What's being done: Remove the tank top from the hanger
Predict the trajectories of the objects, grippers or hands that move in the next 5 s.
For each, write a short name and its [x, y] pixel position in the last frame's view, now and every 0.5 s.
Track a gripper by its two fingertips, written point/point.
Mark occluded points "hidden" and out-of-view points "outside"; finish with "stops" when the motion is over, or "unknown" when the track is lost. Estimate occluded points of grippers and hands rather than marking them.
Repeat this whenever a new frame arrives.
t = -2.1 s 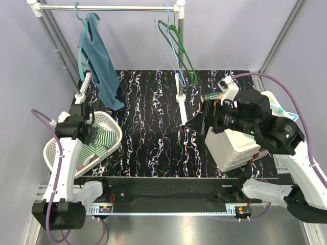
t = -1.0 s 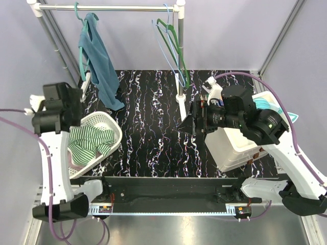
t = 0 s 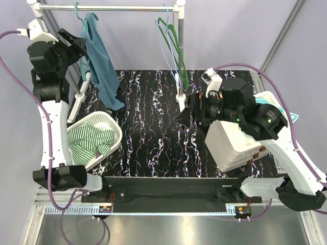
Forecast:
blue tank top: [102, 65] [102, 65] [97, 69] [106, 78] [133, 98] [154, 116] [150, 114] [150, 116] [152, 120] [154, 125] [155, 128]
teal plastic hanger: [85, 42] [85, 42] [80, 40] [93, 49] [128, 77] [158, 93] [150, 90] [151, 92] [156, 92] [162, 90] [162, 90]
robot's left gripper: [71, 47]/[83, 39] [80, 51]/[86, 48] [85, 41]/[86, 41] [94, 48]/[94, 48] [142, 92]/[142, 92] [165, 96]/[165, 96] [158, 93]/[158, 92] [160, 96]/[161, 96] [161, 97]/[161, 97] [153, 101]/[160, 97] [124, 99]/[135, 94]
robot's right gripper: [176, 119]/[192, 115] [176, 118]/[191, 113] [178, 118]/[193, 113] [178, 119]/[193, 114] [176, 119]/[191, 114] [160, 129]/[177, 120] [158, 126]/[171, 116] [151, 126]/[161, 113] [155, 119]/[155, 119] [162, 121]/[162, 121] [170, 127]/[170, 127]

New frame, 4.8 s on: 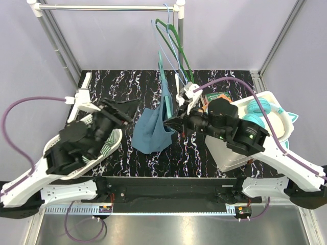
blue tank top: [154, 124] [156, 134] [158, 137] [157, 139] [157, 139] [158, 144] [158, 144] [159, 146] [160, 148] [159, 152] [159, 152]
teal plastic hanger: [165, 87] [159, 95] [160, 100] [159, 103] [156, 102] [148, 108] [146, 107] [137, 92] [125, 70] [131, 81] [144, 90]
robot's left gripper: [131, 104]/[140, 100] [135, 89]/[141, 82] [148, 89]/[150, 81] [145, 86]/[147, 76] [146, 76]/[146, 76] [138, 79]/[138, 79] [138, 78]/[138, 78] [135, 75]/[135, 75] [123, 44]/[123, 44] [121, 52]/[121, 52] [135, 67]/[135, 67]
robot's right gripper: [166, 120]/[166, 120] [170, 132]/[170, 132] [172, 137]/[172, 137] [171, 141]/[171, 141] [169, 140]/[169, 140] [159, 122]/[168, 111] [156, 121]/[158, 119] [156, 120]/[156, 120] [161, 124]/[161, 124] [156, 132]/[168, 117] [157, 119]/[161, 115]

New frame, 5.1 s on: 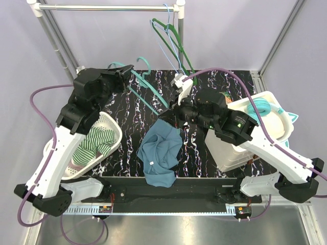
blue tank top: [159, 152] [159, 152] [159, 152] [159, 152] [159, 152] [159, 152] [159, 152] [159, 153] [146, 139] [122, 110] [87, 130]
teal plastic hanger: [146, 92] [141, 69] [143, 39] [152, 38] [154, 40] [157, 42] [156, 43] [155, 43] [154, 43] [154, 43] [151, 43]
robot's left gripper: [132, 67]/[132, 67] [103, 94]/[107, 82] [115, 123]/[126, 112] [125, 121]/[137, 113] [124, 124]/[136, 117] [128, 124]/[141, 117] [151, 131]/[170, 133] [148, 152]/[164, 159] [154, 152]/[155, 152] [115, 107]/[116, 107] [78, 127]/[79, 126]
robot's right gripper: [160, 115]/[160, 114] [155, 90]/[157, 90] [150, 61]/[152, 60] [155, 57]/[156, 58] [155, 61]/[158, 61] [153, 71]/[172, 70] [183, 94]/[201, 88] [224, 119]/[238, 113] [210, 116]/[226, 111] [195, 107]/[212, 102] [183, 102]/[200, 96]

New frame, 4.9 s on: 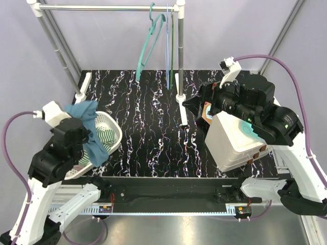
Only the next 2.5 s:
blue tank top: [87, 130] [91, 133] [94, 135] [93, 138] stops
robot's left gripper: [78, 122]/[79, 122] [89, 121]/[89, 120] [79, 134]/[79, 133] [76, 139]/[75, 120] [91, 104]/[96, 83] [135, 124]/[152, 117]
robot's right gripper: [184, 103]/[201, 96] [182, 102]/[199, 96] [190, 106]/[206, 101] [192, 109]/[208, 104] [186, 108]/[202, 105] [190, 111]/[206, 115]

